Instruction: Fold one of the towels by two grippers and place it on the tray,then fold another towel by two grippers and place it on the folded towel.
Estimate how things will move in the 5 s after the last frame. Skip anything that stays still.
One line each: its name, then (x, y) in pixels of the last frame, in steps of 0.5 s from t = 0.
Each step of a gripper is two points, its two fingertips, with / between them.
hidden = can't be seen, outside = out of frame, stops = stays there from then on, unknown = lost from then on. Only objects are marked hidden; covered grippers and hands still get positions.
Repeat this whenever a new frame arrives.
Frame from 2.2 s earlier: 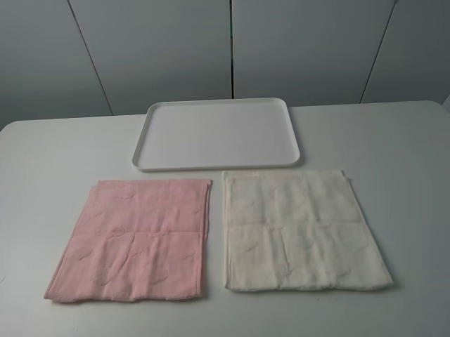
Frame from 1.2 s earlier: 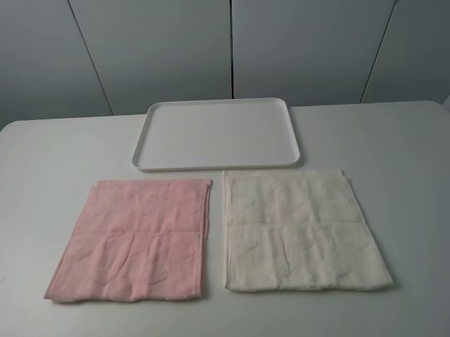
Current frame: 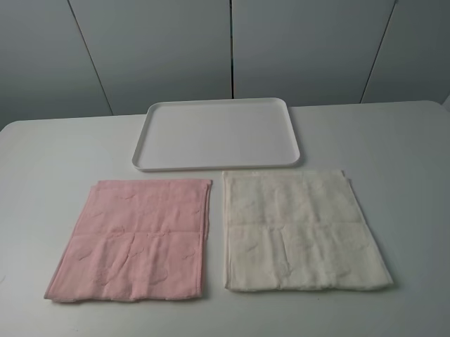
left gripper: outside outside outside (158, 189)/(143, 140) (187, 237)/(176, 187) (216, 286)/(209, 233) (234, 316)/(229, 262) (236, 319)/(231, 265) (243, 314)/(238, 267) stops
right gripper: outside outside outside (418, 209)/(440, 144) (413, 233)/(425, 167) (407, 257)/(409, 190) (400, 277)/(393, 210) (389, 292)/(378, 223) (394, 323)/(387, 256) (389, 324)/(381, 260) (386, 324)/(377, 264)

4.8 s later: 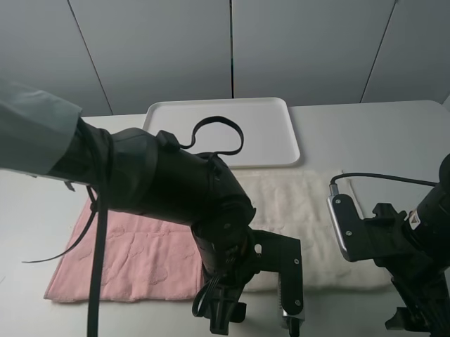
left gripper: (241, 315)/(237, 269) (241, 315)/(237, 269) (241, 315)/(237, 269) (241, 315)/(237, 269) (242, 315)/(238, 269) (242, 315)/(238, 269) (242, 314)/(238, 270) (241, 301)/(238, 278) (241, 290)/(239, 276) (241, 279)/(240, 274) (243, 257)/(242, 253)
right gripper: (386, 325)/(377, 263) (385, 321)/(378, 264) (384, 317)/(379, 265) (383, 314)/(380, 269) (384, 312)/(381, 277) (379, 305)/(380, 289) (378, 303)/(379, 292) (377, 302)/(378, 291) (373, 293)/(373, 285) (368, 284)/(368, 279) (372, 262)/(372, 257)

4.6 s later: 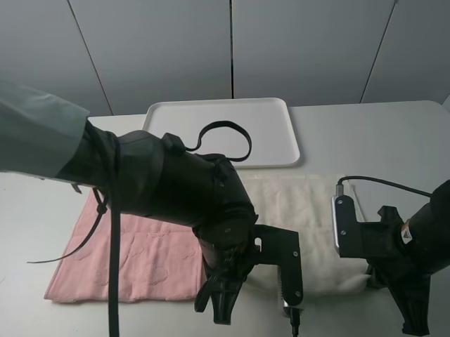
cream towel: (300, 235) (301, 224) (303, 213) (303, 203) (303, 201) (302, 200) (301, 198) stops
left gripper: (240, 278)/(240, 274) (244, 254)/(243, 250) (247, 230)/(246, 227) (247, 206)/(246, 202) (244, 198)/(243, 194) (242, 193)/(241, 189) (241, 195)/(244, 186) (238, 207)/(241, 184) (220, 187)/(176, 180) (228, 187)/(186, 180) (231, 196)/(190, 190)
right gripper: (368, 283)/(368, 278) (372, 259)/(373, 254) (376, 235)/(378, 230) (378, 211)/(381, 207) (372, 194)/(374, 190) (366, 177)/(367, 173) (357, 168)/(357, 158) (347, 176)/(342, 152) (348, 163)/(354, 155) (347, 177)/(407, 170) (338, 180)/(395, 177)

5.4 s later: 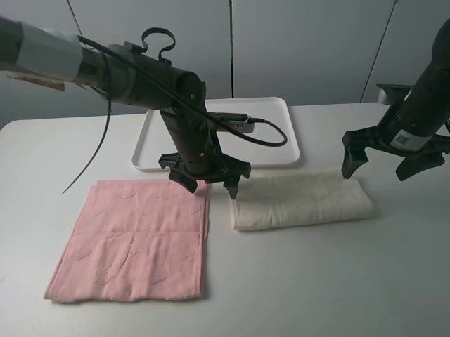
cream towel: (298, 199) (298, 199) (298, 199) (298, 199) (298, 199) (299, 200) (299, 200) (298, 200) (298, 201) (297, 198) (288, 196)
right gripper: (345, 178)/(401, 180) (346, 181)/(401, 180) (346, 185)/(399, 182) (345, 194)/(396, 188) (343, 202)/(393, 194) (341, 206)/(385, 198) (342, 205)/(366, 200) (343, 204)/(354, 199) (344, 205)/(351, 200) (342, 194)/(349, 189) (322, 187)/(329, 183)

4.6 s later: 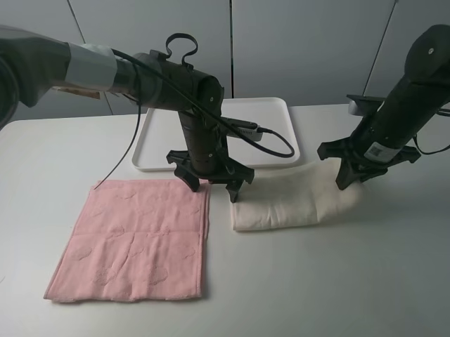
cream towel: (296, 197) (285, 196) (273, 196) (266, 196) (260, 195) (256, 193) (253, 192) stops
left gripper: (233, 202)/(195, 192) (233, 202)/(195, 191) (233, 202)/(195, 191) (233, 199)/(195, 187) (232, 194)/(194, 181) (221, 180)/(185, 164) (199, 144)/(162, 132) (190, 127)/(152, 116) (187, 119)/(149, 107) (167, 94)/(125, 83) (133, 93)/(88, 82)
right gripper: (340, 189)/(347, 185) (314, 186)/(321, 182) (288, 184)/(295, 180) (275, 181)/(282, 177) (266, 177)/(273, 174) (264, 175)/(271, 172) (263, 174)/(270, 171) (245, 169)/(264, 177) (233, 166)/(270, 181) (251, 168)/(295, 177) (255, 175)/(297, 182)

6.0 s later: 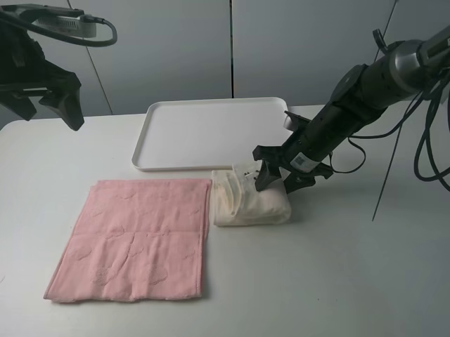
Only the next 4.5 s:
cream towel: (251, 195) (247, 187) (233, 139) (217, 93) (217, 104) (217, 115) (224, 119) stops
left gripper: (77, 130)/(30, 119) (76, 130)/(29, 120) (75, 132)/(28, 120) (76, 132)/(29, 121) (80, 130)/(33, 120) (83, 129)/(37, 119) (84, 129)/(38, 119) (82, 129)/(38, 119) (68, 137)/(31, 119) (46, 142)/(49, 103)
right gripper: (258, 190)/(286, 192) (258, 180)/(264, 176) (240, 126)/(246, 122) (225, 80)/(231, 77) (225, 93)/(231, 90) (224, 105)/(230, 103) (232, 111)/(240, 108) (220, 115)/(256, 119) (245, 61)/(283, 52) (259, 77)/(290, 53)

